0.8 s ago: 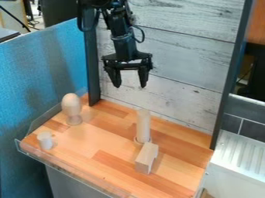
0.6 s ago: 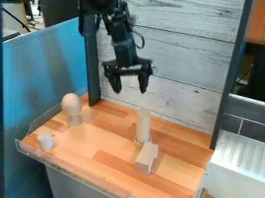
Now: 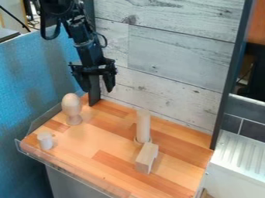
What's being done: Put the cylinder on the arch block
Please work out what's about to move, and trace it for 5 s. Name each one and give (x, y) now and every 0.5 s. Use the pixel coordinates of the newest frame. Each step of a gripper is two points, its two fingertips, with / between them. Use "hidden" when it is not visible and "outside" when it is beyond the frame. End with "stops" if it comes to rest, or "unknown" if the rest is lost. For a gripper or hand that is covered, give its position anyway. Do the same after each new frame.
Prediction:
short wooden cylinder: (45, 141) (45, 141) (45, 141) (45, 141) (45, 141) (45, 141) (47, 141) (54, 135) (77, 119) (101, 128) (125, 137)
black robot gripper: (87, 91)/(110, 92) (66, 98)/(89, 102) (49, 110)/(71, 117) (42, 121)/(62, 128) (37, 130)/(56, 138) (35, 135)/(52, 143) (37, 138)/(51, 144) (44, 133)/(58, 138) (66, 117)/(81, 121) (91, 125)/(105, 130) (115, 134)/(129, 140)

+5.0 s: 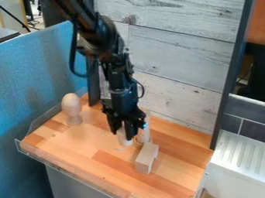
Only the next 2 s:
short wooden cylinder: (125, 137) (135, 139) (142, 141) (144, 144) (146, 146)
black robot gripper: (115, 134)/(129, 140) (126, 136)/(140, 143) (132, 139)/(147, 147) (133, 140)/(151, 150) (133, 142)/(155, 153)

